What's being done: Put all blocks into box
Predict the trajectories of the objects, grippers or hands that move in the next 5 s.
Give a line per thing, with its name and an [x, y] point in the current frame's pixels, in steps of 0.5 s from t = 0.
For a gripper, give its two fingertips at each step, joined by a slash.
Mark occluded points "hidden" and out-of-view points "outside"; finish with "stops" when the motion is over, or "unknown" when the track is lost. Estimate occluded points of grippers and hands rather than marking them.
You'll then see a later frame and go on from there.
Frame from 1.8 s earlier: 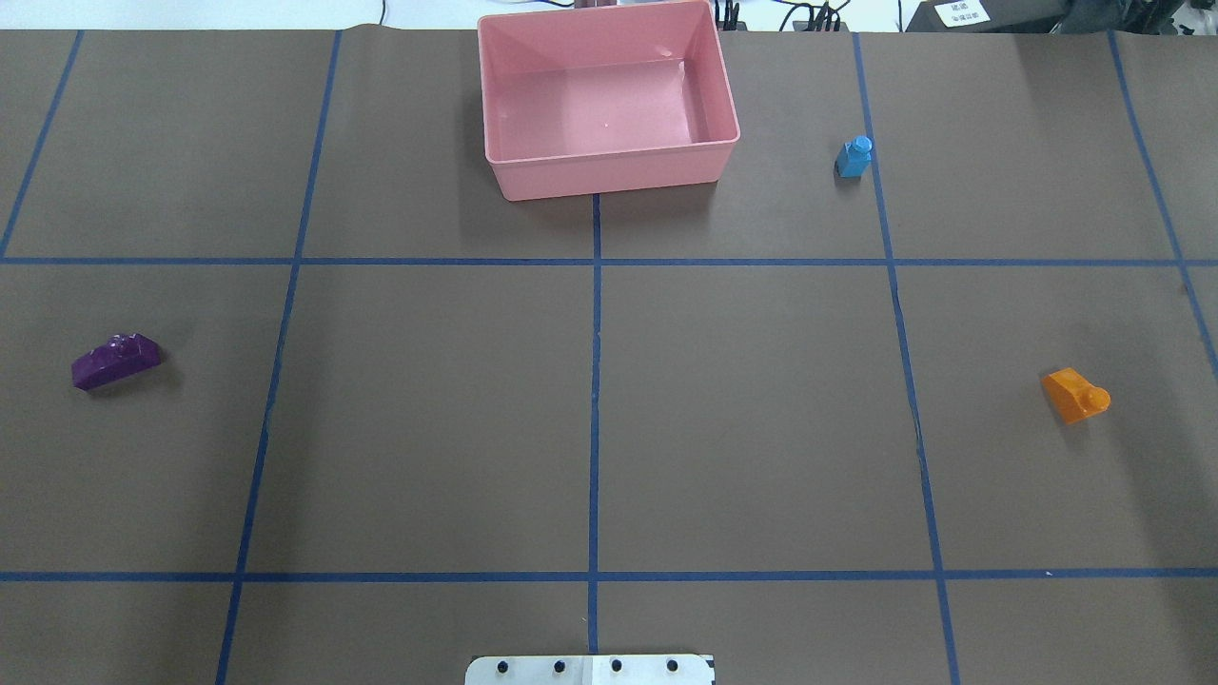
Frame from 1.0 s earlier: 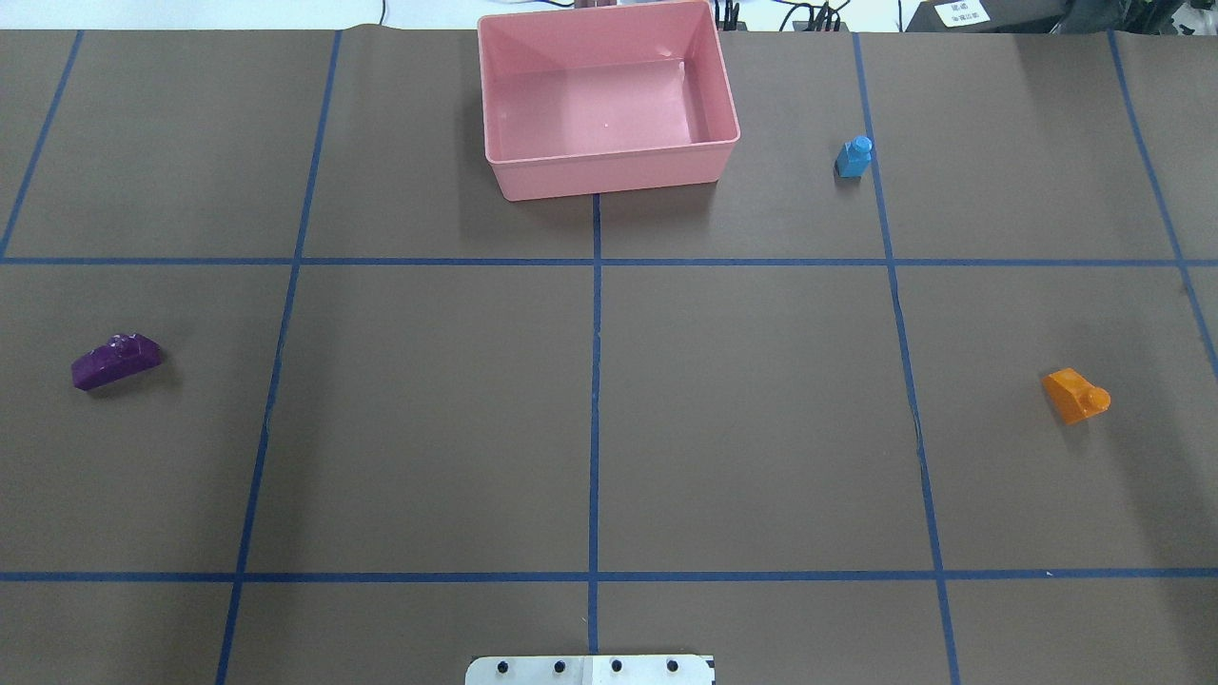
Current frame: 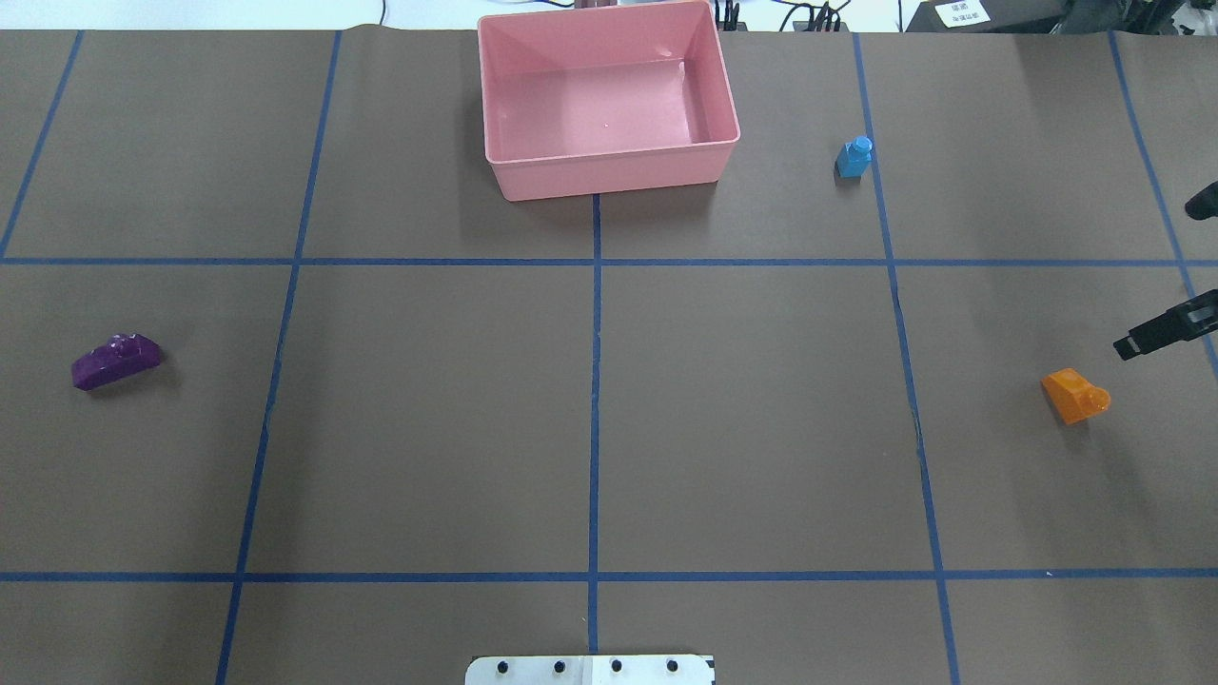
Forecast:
orange block: [1075, 396] [1075, 396] [1075, 396] [1075, 396] [1041, 349] [996, 296] [842, 175] [741, 108] [710, 84] [704, 92] [697, 129]
robot's right gripper: [1128, 348]/[1186, 325] [1065, 380]/[1124, 358] [1047, 397]/[1094, 383] [1070, 418]/[1100, 408] [1067, 408]/[1090, 401] [975, 312]/[998, 305] [825, 197]/[850, 194] [718, 118]/[743, 116] [691, 94]/[716, 93] [686, 96]/[719, 94] [670, 78]/[738, 74]

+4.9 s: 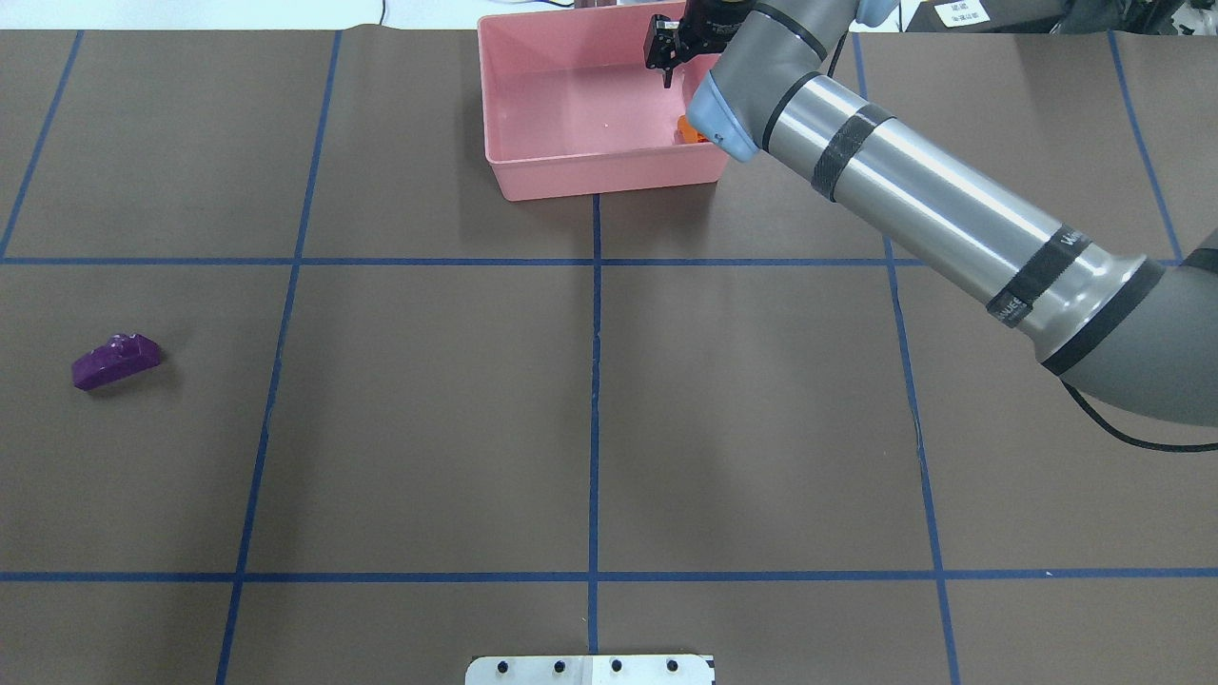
purple block: [116, 360] [116, 360] [116, 360] [116, 360] [116, 360] [116, 360] [116, 360] [116, 360] [122, 356] [196, 298] [335, 189]
robot's left gripper: outside outside outside outside [47, 330]/[73, 384] [96, 329]/[121, 379] [107, 330]/[130, 377] [121, 342]/[136, 373] [129, 340]/[142, 356] [193, 285]/[216, 284] [319, 173]/[345, 164]
robot's right gripper: [669, 81]/[737, 77] [716, 80]/[786, 78] [860, 130]/[932, 124] [1048, 228]/[1124, 209] [1100, 262]/[1178, 240] [1101, 263]/[1179, 241] [1101, 264]/[1178, 242] [1101, 264]/[1179, 242] [1100, 263]/[1177, 241] [1094, 259]/[1170, 238] [1090, 256]/[1166, 235]

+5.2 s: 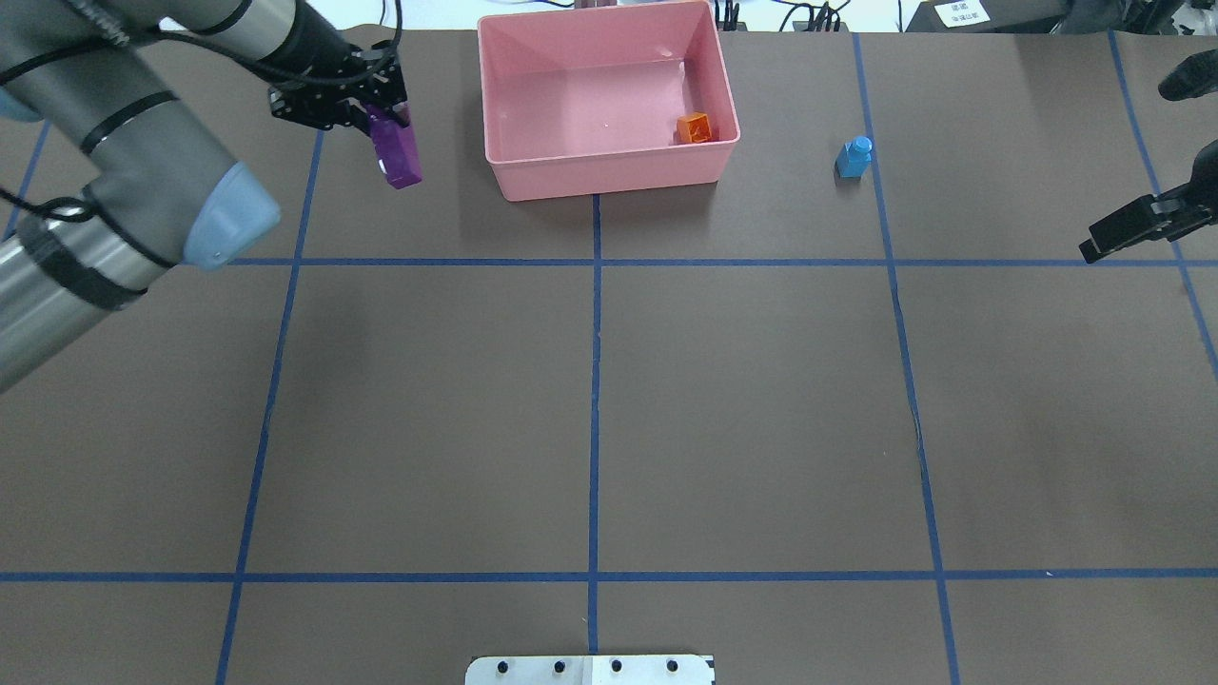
purple block: [394, 145] [489, 82] [515, 114] [523, 137] stops
small blue block: [855, 156] [855, 156] [855, 156] [855, 156] [855, 156] [855, 156] [855, 156] [847, 149] [797, 105] [748, 61] [700, 58]
robot's left gripper: [377, 128]/[403, 118] [478, 67]/[504, 59] [503, 84]/[529, 76] [505, 110]/[575, 96] [405, 161]/[477, 163] [300, 218]/[371, 230] [297, 223]/[367, 236] [297, 226]/[368, 239] [288, 228]/[358, 241] [245, 251]/[314, 270] [239, 253]/[308, 273]
robot's right gripper: [1087, 254]/[1163, 233] [1071, 239]/[1146, 219] [1054, 224]/[1128, 204] [1012, 182]/[1084, 165] [951, 132]/[1017, 118] [875, 137]/[937, 127] [834, 156]/[892, 147] [841, 155]/[867, 151] [827, 94]/[850, 93] [737, 26]/[763, 28] [648, 76]/[674, 76]

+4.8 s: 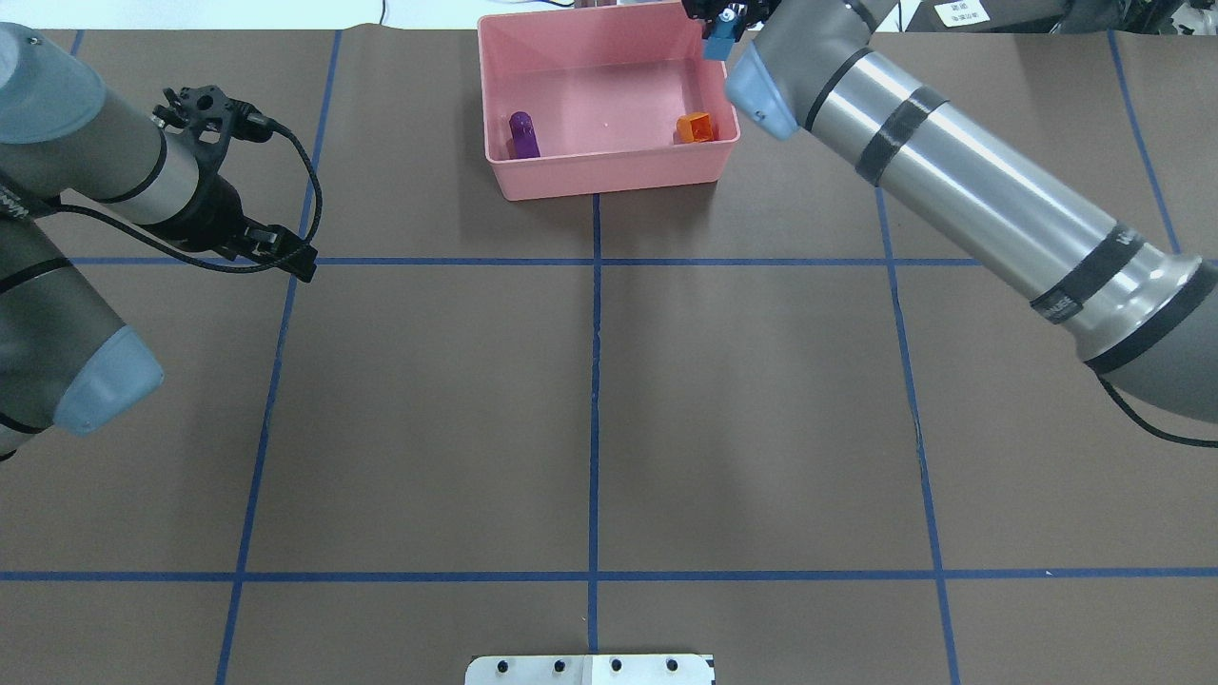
small blue block: [719, 36] [674, 87] [629, 139] [620, 148] stops
robot's left gripper: [240, 253]/[309, 273] [238, 252]/[307, 272] [233, 252]/[303, 272] [151, 300]/[221, 324] outside/[69, 429] outside outside outside outside outside outside
robot's right gripper: [676, 52]/[702, 53] [631, 94]/[659, 92] [603, 96]/[668, 93] [629, 82]/[702, 81] [778, 118]/[853, 116] [906, 157]/[983, 150] [969, 194]/[1046, 182] [1000, 222]/[1079, 211] [1005, 227]/[1083, 216] stops

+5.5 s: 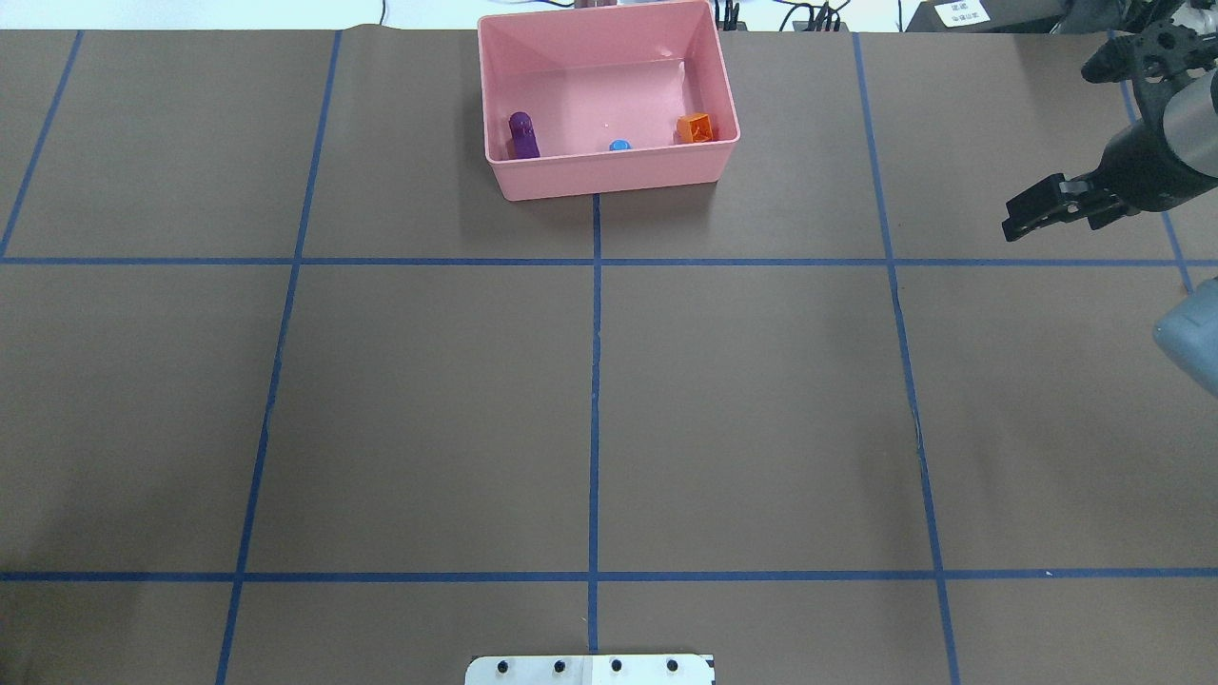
long blue block: hidden hidden hidden hidden hidden hidden hidden [356, 202] [451, 122] [539, 58] [562, 79]
robot's left gripper: outside outside outside outside [6, 677]/[35, 679] [90, 478]/[114, 475] [166, 323]/[191, 317] [308, 168]/[337, 158] [476, 39]/[504, 25] [496, 32]/[521, 19] [522, 65]/[548, 51]
robot's right gripper: [1007, 233]/[1086, 221] [1006, 233]/[1086, 221] [1005, 232]/[1084, 220] [1004, 231]/[1084, 220] [1006, 231]/[1086, 220] [1010, 232]/[1090, 221] [1025, 245]/[1105, 234] [1049, 256]/[1130, 244] stops

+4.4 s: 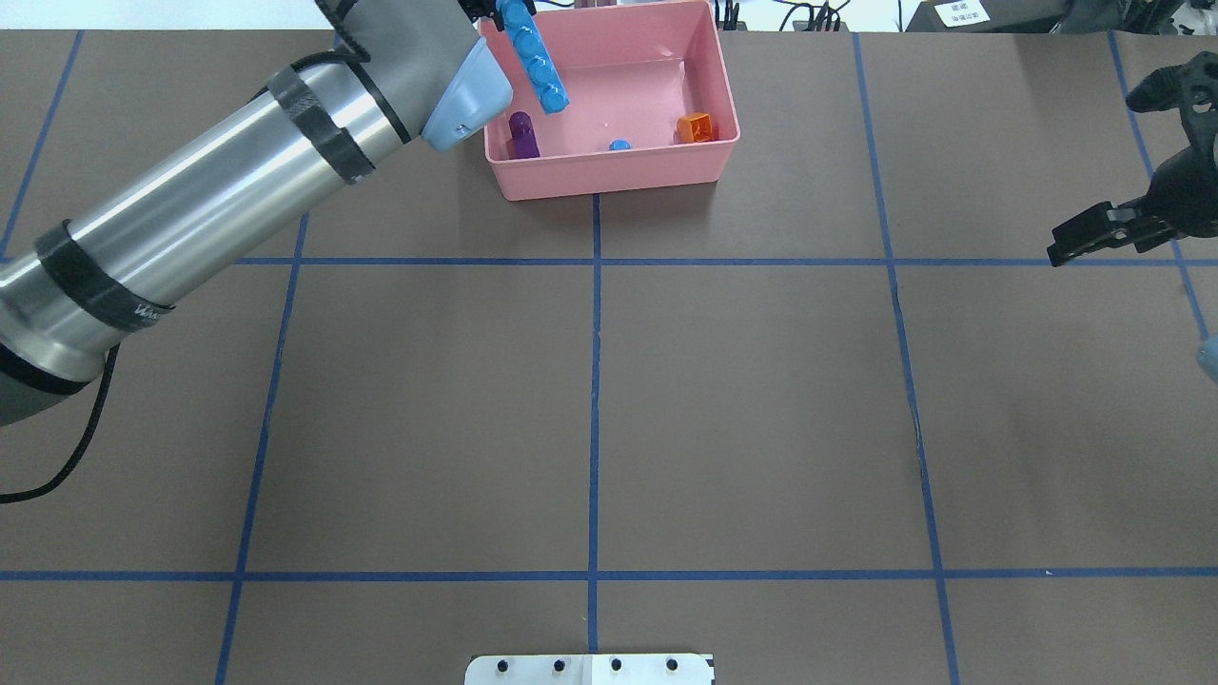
long blue block: [533, 53] [556, 74] [579, 95] [591, 105] stops
robot's left gripper: [497, 25]/[523, 11] [512, 57]/[536, 45] [523, 81]/[585, 50] [481, 116]/[554, 98] [292, 215]/[370, 229] [165, 237]/[238, 271] [59, 220]/[124, 263] [43, 212]/[107, 256] stops
robot's right gripper: [1054, 258]/[1134, 245] [1054, 258]/[1134, 244] [1058, 258]/[1137, 243] [1130, 269]/[1209, 251] outside outside outside outside outside outside outside

